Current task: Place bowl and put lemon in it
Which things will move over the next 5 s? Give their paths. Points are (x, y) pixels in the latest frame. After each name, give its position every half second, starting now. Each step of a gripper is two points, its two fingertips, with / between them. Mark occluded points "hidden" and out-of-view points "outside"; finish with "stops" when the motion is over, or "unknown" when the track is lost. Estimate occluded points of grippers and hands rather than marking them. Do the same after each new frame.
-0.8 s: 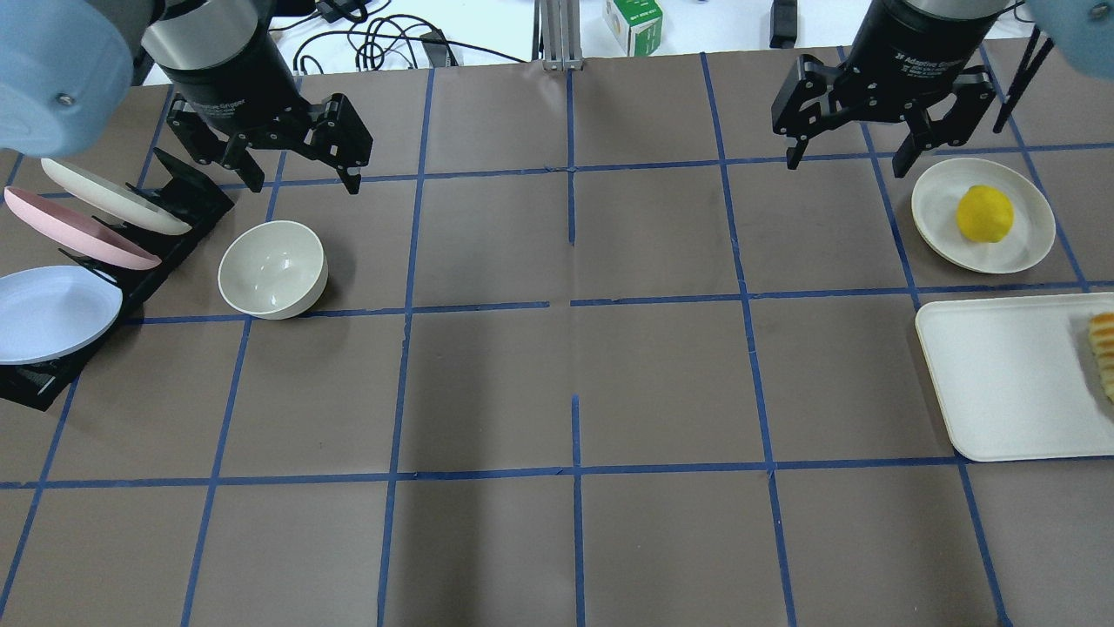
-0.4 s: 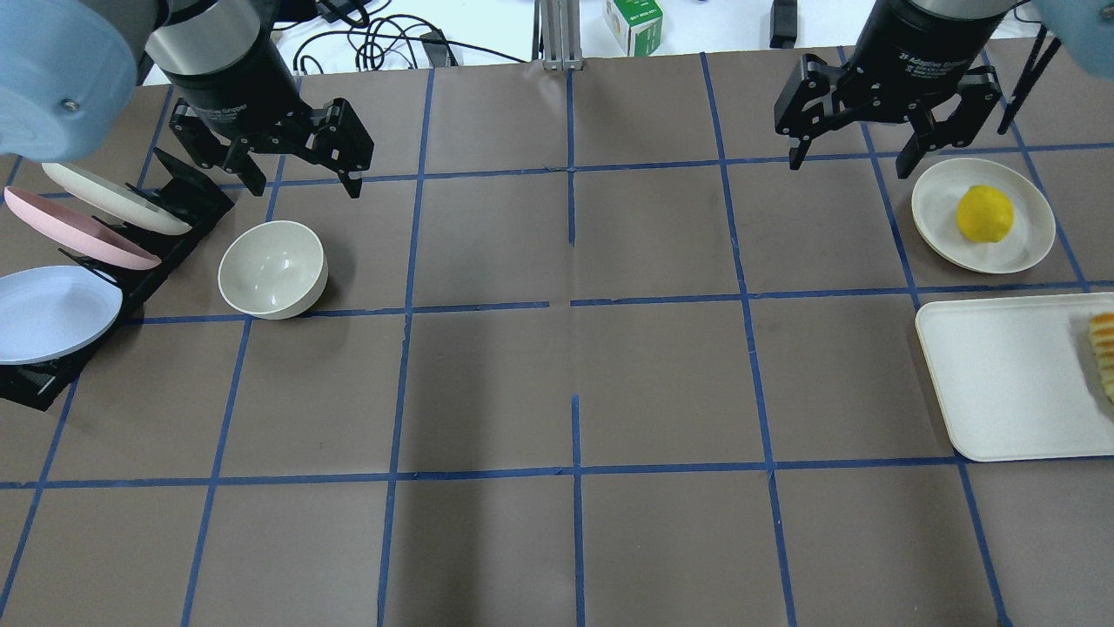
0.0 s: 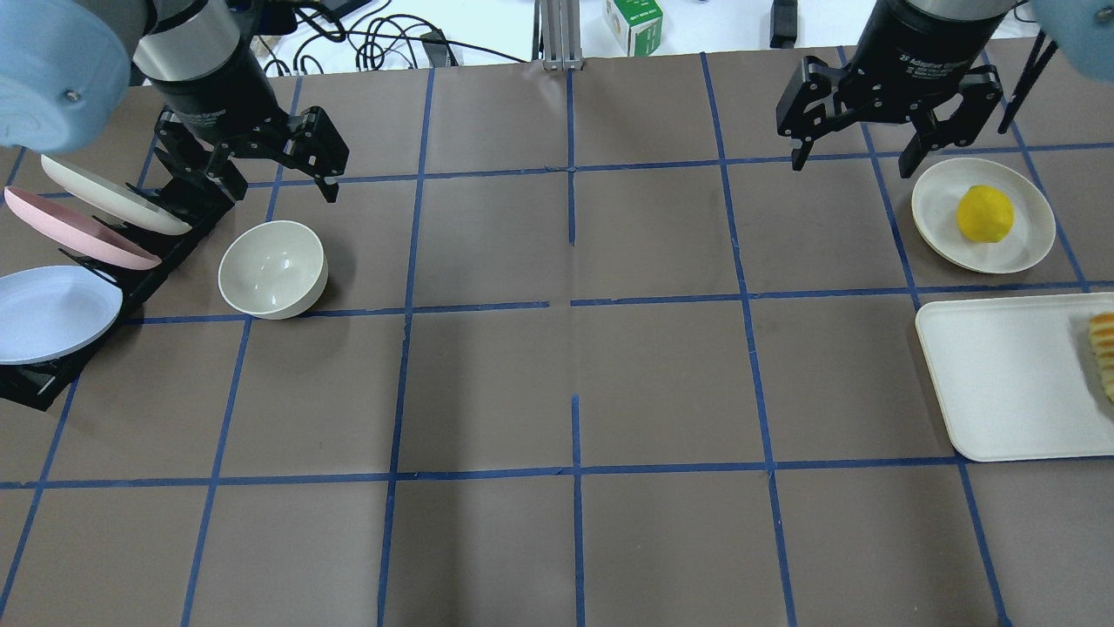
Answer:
white bowl: (271, 270) (271, 270) (271, 270) (271, 270) (274, 269) (295, 257) (365, 240) (484, 239) (552, 250) (565, 262) (569, 269)
yellow lemon: (983, 214) (983, 214) (983, 214) (983, 214) (983, 214) (983, 214) (983, 214) (997, 215) (1009, 200) (965, 177) (851, 166)
robot's left gripper: (245, 194)/(327, 195) (199, 219)/(266, 221) (200, 263)/(258, 264) (225, 278)/(269, 279) (241, 277)/(244, 277) (255, 264)/(255, 264) (323, 247)/(323, 247) (458, 246)/(458, 246) (515, 265)/(515, 265) (527, 276)/(527, 276) (484, 253)/(521, 250)
robot's right gripper: (798, 165)/(897, 172) (851, 152)/(946, 162) (937, 142)/(1021, 147) (970, 151)/(1046, 155) (976, 166)/(1046, 173) (959, 186)/(1025, 195) (956, 204)/(1020, 212) (968, 217)/(1014, 222) (996, 207)/(1044, 211) (939, 168)/(991, 174) (822, 156)/(874, 164)

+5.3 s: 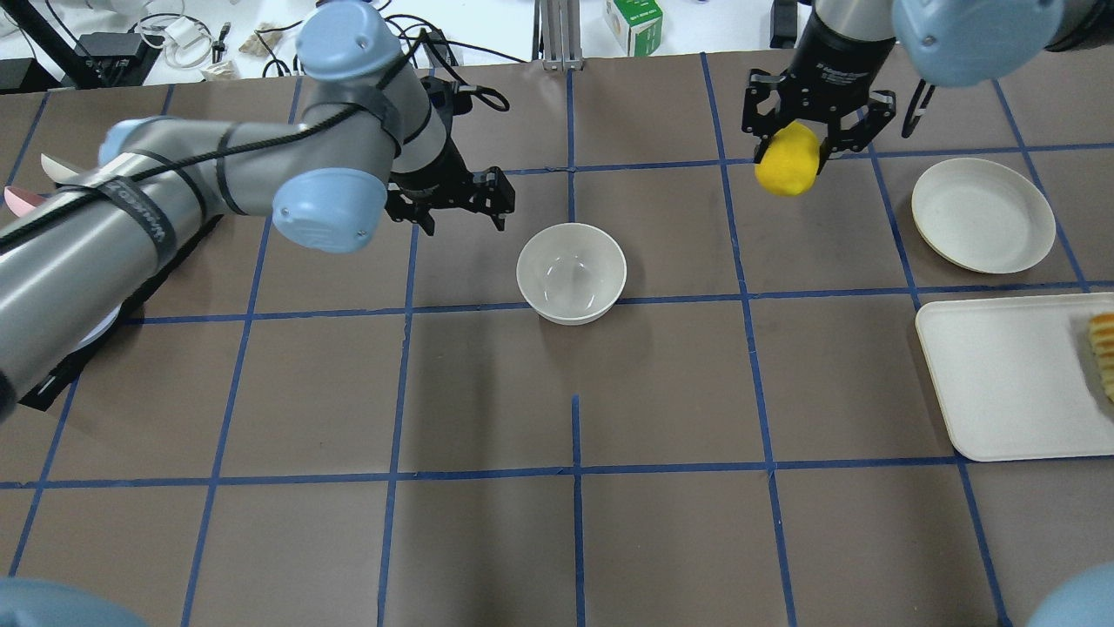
yellow lemon: (787, 160) (717, 190) (647, 220) (577, 249) (570, 264) (571, 273) stops
robot's left gripper: (436, 229)/(494, 224) (323, 215)/(399, 222) (269, 202)/(352, 208) (273, 204)/(355, 209) (268, 201)/(352, 205) (260, 195)/(348, 193) (254, 181)/(343, 178) (244, 183)/(334, 182) (238, 189)/(330, 189) stops
robot's right gripper: (758, 160)/(809, 170) (645, 185)/(694, 192) (569, 224)/(613, 229) (553, 249)/(595, 253) (549, 266)/(590, 270) (551, 273)/(592, 278) (547, 269)/(600, 274) (576, 220)/(645, 229) (732, 180)/(817, 189) (783, 215)/(878, 226) (786, 228)/(882, 239)

